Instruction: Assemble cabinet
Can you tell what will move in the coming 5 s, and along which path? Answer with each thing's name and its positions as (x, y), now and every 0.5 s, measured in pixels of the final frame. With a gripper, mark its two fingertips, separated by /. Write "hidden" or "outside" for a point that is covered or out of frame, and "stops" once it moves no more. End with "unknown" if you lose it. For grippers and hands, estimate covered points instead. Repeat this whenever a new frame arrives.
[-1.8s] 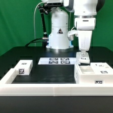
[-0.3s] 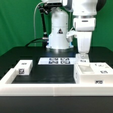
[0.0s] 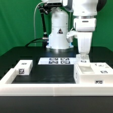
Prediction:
white cabinet door: (83, 60) (82, 61) (82, 61) (83, 63) (85, 65) (86, 67) (87, 68) (88, 68) stops
gripper: (83, 58)/(83, 57) (81, 59)/(81, 58) (82, 59)/(82, 58) (83, 60)/(82, 60) (84, 63)/(84, 63) (85, 65)/(85, 64) (86, 66)/(86, 65) (87, 67)/(86, 66) (87, 68)/(87, 67) (87, 69)/(86, 67) (89, 72)/(85, 64)

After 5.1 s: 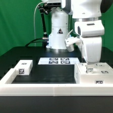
gripper: (89, 72)/(85, 64) (88, 67)/(85, 60) (86, 60)/(87, 55) (86, 60)/(89, 55) (85, 59)/(99, 55) (84, 59)/(104, 56) (80, 59)/(102, 57) (81, 59)/(102, 58) (81, 62)/(102, 61) (80, 64)/(101, 62) (81, 67)/(101, 66)

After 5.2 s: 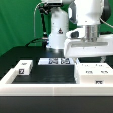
white cabinet door: (87, 69) (87, 69) (87, 69) (87, 69) (87, 69) (87, 69) (87, 69) (86, 68) (85, 67) (85, 67) (85, 65)
white cabinet door: (102, 69) (102, 69) (102, 69) (102, 69) (102, 69) (102, 69) (101, 68) (100, 68) (100, 67) (100, 67) (100, 65)
white cabinet body: (95, 73) (95, 73) (95, 73) (95, 73) (95, 73) (95, 73) (94, 73) (93, 73) (93, 72) (93, 72) (92, 70)
gripper: (79, 68)/(99, 67) (80, 68)/(100, 67) (79, 73)/(98, 72) (79, 73)/(98, 72) (79, 73)/(99, 72) (76, 74)/(96, 73) (76, 74)/(93, 73) (82, 74)/(88, 73) (86, 74)/(86, 74) (86, 74)/(86, 74) (86, 67)/(86, 67)

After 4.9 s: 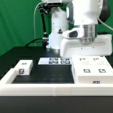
white cabinet door: (85, 66) (84, 64) (83, 64) (83, 63) (83, 63) (84, 63) (84, 63) (84, 63) (84, 64) (84, 66) (85, 69)
white cabinet door: (99, 66) (99, 64) (98, 64) (99, 63) (99, 63) (99, 63) (99, 63) (99, 63) (100, 64) (101, 66) (101, 69)
white cabinet body: (92, 70) (91, 69) (90, 67) (90, 66) (91, 65) (91, 65) (91, 64) (91, 64) (92, 64) (92, 65) (92, 66)
gripper: (86, 69)/(86, 69) (87, 64)/(87, 64) (84, 64)/(84, 64) (87, 54)/(87, 54) (86, 54)/(86, 54) (87, 48)/(87, 48) (87, 48)/(87, 48) (87, 45)/(87, 45) (86, 47)/(86, 47) (87, 43)/(87, 43) (87, 44)/(87, 44)

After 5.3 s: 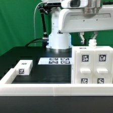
gripper: (85, 44)/(89, 44) (78, 45)/(96, 43) (67, 47)/(88, 45) (43, 52)/(62, 51) (39, 52)/(59, 51) (32, 53)/(51, 52) (19, 58)/(39, 56) (14, 61)/(34, 60) (14, 65)/(33, 64) (13, 68)/(32, 67) (16, 68)/(30, 67)

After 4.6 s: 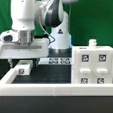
white cabinet top block: (24, 67) (25, 68) (28, 64) (44, 45) (66, 30) (80, 26) (82, 27) (91, 32) (95, 35) (96, 36) (96, 40)
gripper: (13, 68)/(32, 67) (16, 68)/(30, 67) (17, 67)/(30, 67) (33, 46)/(47, 45) (60, 28)/(75, 28) (69, 26)/(86, 26) (70, 26)/(87, 27) (82, 30)/(100, 30) (83, 34)/(101, 35) (84, 35)/(102, 36) (84, 39)/(103, 39)

